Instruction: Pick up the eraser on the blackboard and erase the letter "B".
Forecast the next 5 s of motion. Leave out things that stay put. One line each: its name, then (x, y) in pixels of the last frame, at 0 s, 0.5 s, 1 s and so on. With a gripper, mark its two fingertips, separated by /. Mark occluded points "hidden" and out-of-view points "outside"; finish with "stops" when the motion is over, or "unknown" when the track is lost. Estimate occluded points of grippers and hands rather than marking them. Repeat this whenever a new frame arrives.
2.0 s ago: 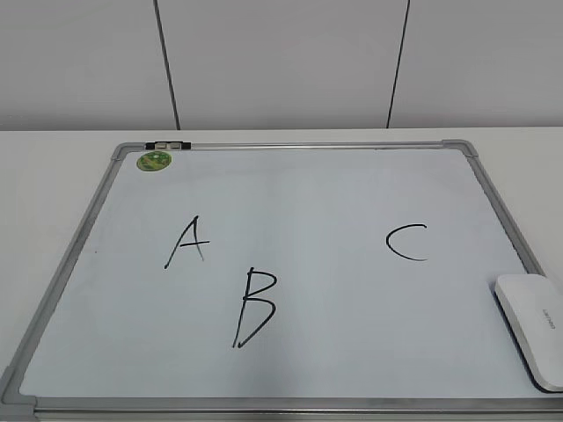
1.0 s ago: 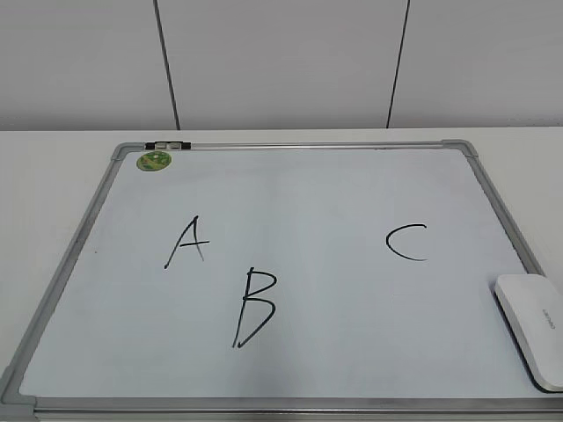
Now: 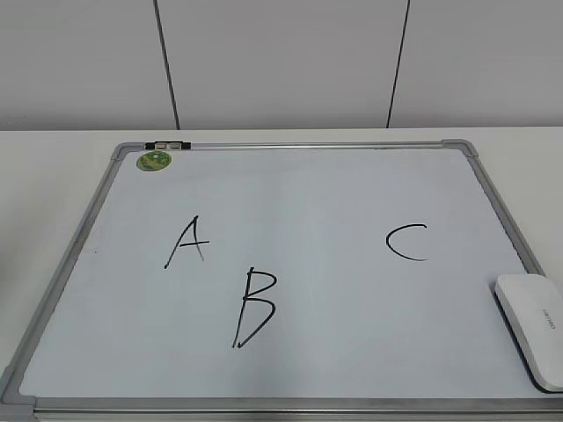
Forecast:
robot's left gripper: outside (25, 171)/(71, 172) (79, 199)/(109, 200) (98, 217)/(118, 218) (102, 229)/(119, 229) (112, 232)/(113, 232) stops

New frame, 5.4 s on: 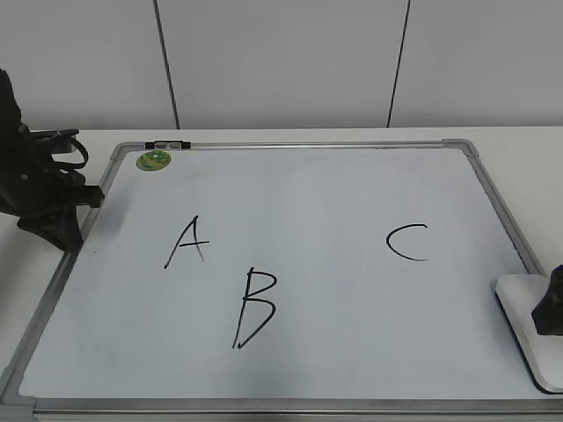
white eraser: (536, 331) (536, 331) (536, 331) (536, 328) (532, 317) (491, 285) (406, 290) (321, 294) (275, 314) (256, 326) (256, 323)
robot's right gripper: (545, 330)/outside (523, 332)/outside (519, 326)/outside (519, 324)/outside (517, 312)/outside (458, 268)/(498, 257) (343, 233)/(377, 207) (294, 293)/(324, 259) (245, 337)/(269, 292) (239, 346)/(257, 298) (240, 342)/(256, 294)

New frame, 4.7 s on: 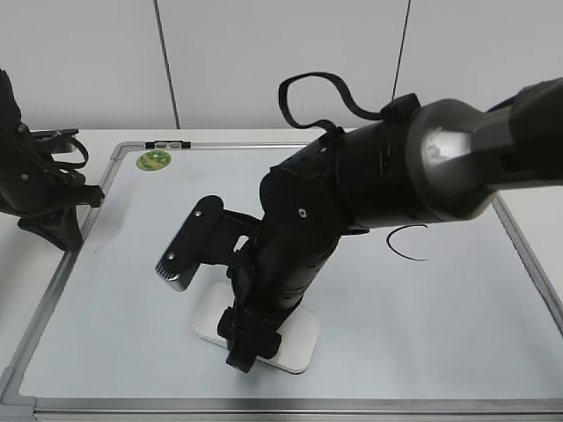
white eraser: (256, 327) (259, 315) (279, 291) (308, 268) (301, 256) (251, 289) (205, 323) (220, 311) (296, 257) (381, 217) (466, 178)
robot's right gripper: (238, 345)/(256, 297) (242, 332)/(259, 285) (270, 297)/(290, 258) (294, 277)/(316, 242) (280, 260)/(304, 229) (246, 286)/(264, 249) (176, 350)/(196, 303) (199, 327)/(218, 284) (271, 267)/(292, 236) (303, 201)/(323, 169) (419, 143)/(450, 117)

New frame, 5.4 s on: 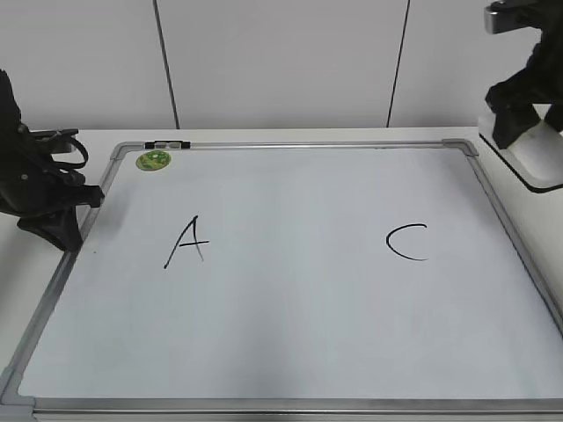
white eraser: (527, 150) (512, 193) (502, 220) (497, 233) stops
robot's left gripper: (113, 232)/(113, 232) (114, 232)/(114, 232) (114, 232)/(114, 232) (114, 232)/(114, 232) (103, 228)/(124, 228) (84, 124)/(120, 123) outside outside outside outside outside
robot's right gripper: (499, 143)/(543, 129) (489, 208)/(533, 202) (478, 203)/(521, 199) (471, 222)/(515, 219) (473, 205)/(524, 201) (521, 88)/outside outside outside outside outside outside

